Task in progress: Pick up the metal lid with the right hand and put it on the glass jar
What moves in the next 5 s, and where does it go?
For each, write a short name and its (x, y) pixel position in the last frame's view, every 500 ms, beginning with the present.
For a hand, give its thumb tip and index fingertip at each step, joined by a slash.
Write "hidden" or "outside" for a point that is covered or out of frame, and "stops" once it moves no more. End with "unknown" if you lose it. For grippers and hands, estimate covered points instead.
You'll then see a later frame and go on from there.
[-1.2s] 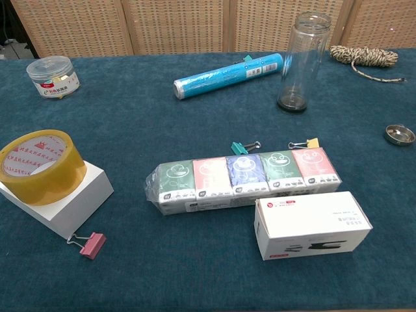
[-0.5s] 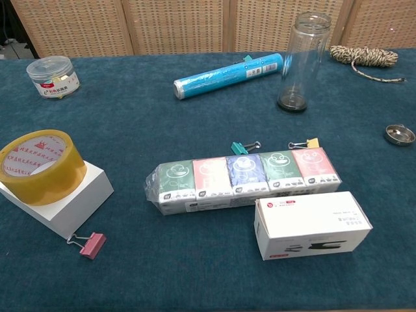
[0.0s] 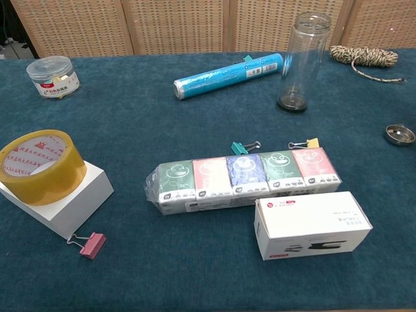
round metal lid: (400, 135) (400, 135) (400, 135) (400, 135) (400, 135) (402, 134) (405, 133) (408, 126) (412, 85) hidden hidden
right robot hand: outside (405, 126)/(404, 102) (403, 126)/(402, 108) (400, 130)/(400, 111) (401, 132)/(401, 117) (406, 131)/(406, 123) (410, 128)/(409, 124) (412, 122)/(410, 118) (415, 81)/(414, 77) outside outside

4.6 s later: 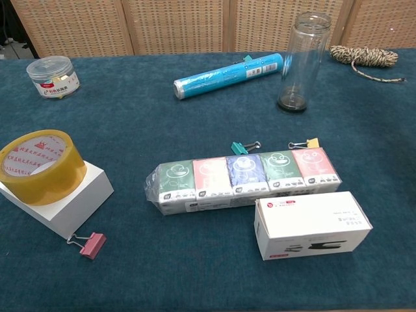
round metal lid: hidden hidden (300, 0) (321, 7) (329, 11) (327, 11) (322, 8) (319, 12) (316, 17) (313, 23) (313, 23)
right robot hand: outside outside outside (336, 5)/(329, 2) (337, 6)/(330, 3) (334, 6)/(327, 3) (329, 3)/(322, 0) (326, 7)/(318, 3) (323, 12)/(316, 8) (328, 11)/(309, 4) outside

